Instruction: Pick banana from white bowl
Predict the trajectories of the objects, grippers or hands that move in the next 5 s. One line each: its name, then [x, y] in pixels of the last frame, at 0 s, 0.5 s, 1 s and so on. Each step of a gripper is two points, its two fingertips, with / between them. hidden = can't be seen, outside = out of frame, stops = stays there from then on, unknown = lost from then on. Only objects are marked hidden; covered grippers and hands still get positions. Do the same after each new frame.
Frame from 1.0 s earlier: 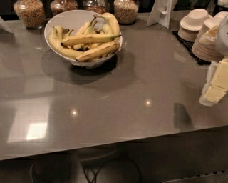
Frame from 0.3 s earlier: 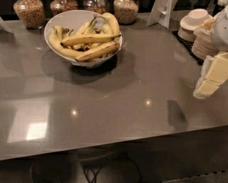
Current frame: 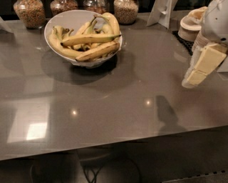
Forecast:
robot gripper: [186, 85]/[190, 15] [168, 68]/[170, 7] [148, 54]/[154, 0] [124, 40]/[129, 0] [112, 35]/[116, 2] [107, 35]/[110, 6] [101, 33]/[102, 12] [96, 34]/[97, 19] [95, 41]/[95, 23] [95, 46]/[95, 26] [95, 48]/[95, 29]

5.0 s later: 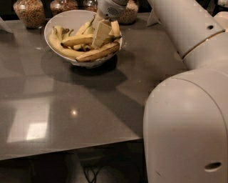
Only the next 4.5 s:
yellow banana with dark tip: [90, 39] [92, 38] [92, 38] [92, 38] [92, 38] [92, 38] [91, 39] [89, 37] [88, 33] [92, 31]
robot gripper: [95, 48]/[95, 29] [98, 44]/[97, 33] [99, 43]/[98, 34] [99, 44]/[98, 34] [97, 44]/[97, 34] [94, 45]/[94, 35] [95, 43]/[94, 35] [93, 39]/[93, 32] [93, 34]/[92, 28] [98, 31]/[97, 25]

